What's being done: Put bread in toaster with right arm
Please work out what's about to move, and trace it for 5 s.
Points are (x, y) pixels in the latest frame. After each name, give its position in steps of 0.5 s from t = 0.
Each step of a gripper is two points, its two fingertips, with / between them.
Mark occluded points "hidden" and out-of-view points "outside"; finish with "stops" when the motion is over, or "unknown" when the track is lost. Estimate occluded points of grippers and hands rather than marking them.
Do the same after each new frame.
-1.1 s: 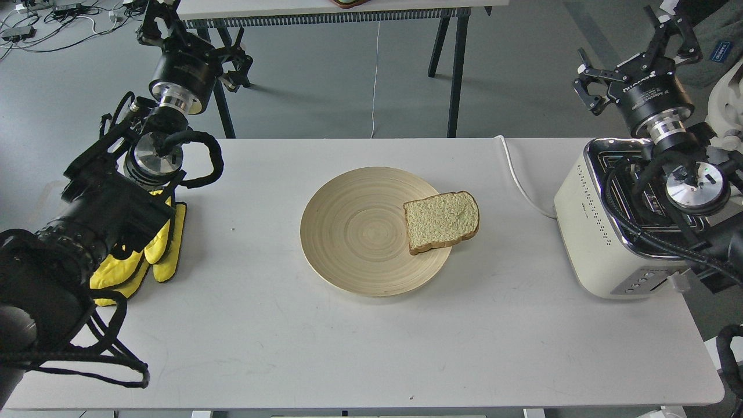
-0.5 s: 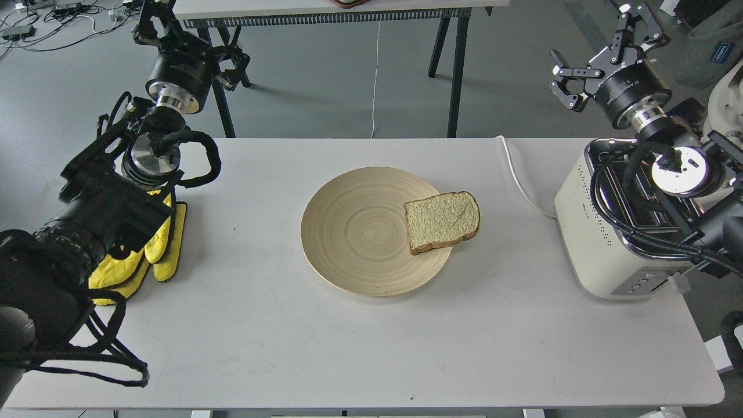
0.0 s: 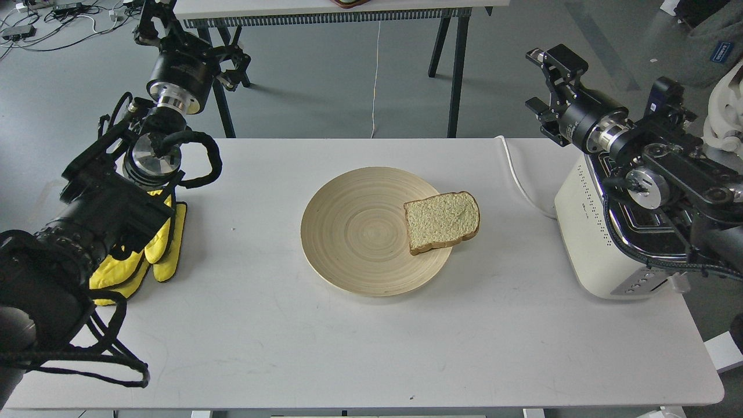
slice of bread: (441, 222) (441, 222) (441, 222) (441, 222) (440, 218) (455, 191) (550, 129) (667, 135) (669, 155) (652, 180) (632, 187)
robot's right gripper: (534, 54)/(533, 98) (468, 151)/(493, 171) (460, 191)/(483, 203) (463, 201)/(480, 210) (468, 207)/(472, 209) (473, 171)/(475, 172) (573, 100)/(575, 101) (710, 104)/(713, 104) (699, 125)/(702, 125) (671, 154)/(685, 154) (639, 140)/(690, 141)

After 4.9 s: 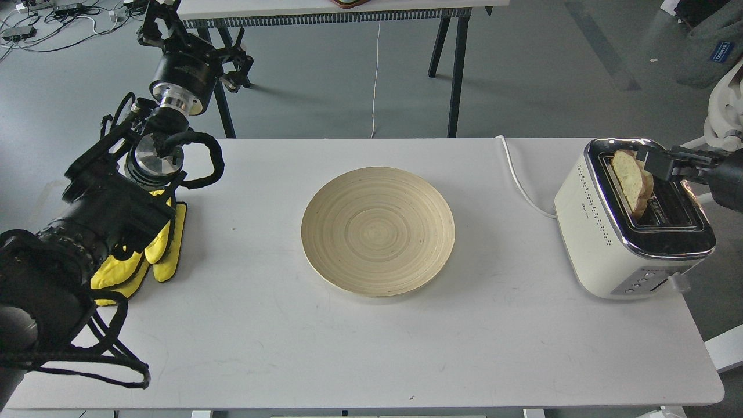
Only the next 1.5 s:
robot's right gripper: (639, 151)/(690, 151) (608, 23)/(625, 65) outside/(597, 10) outside/(572, 34)

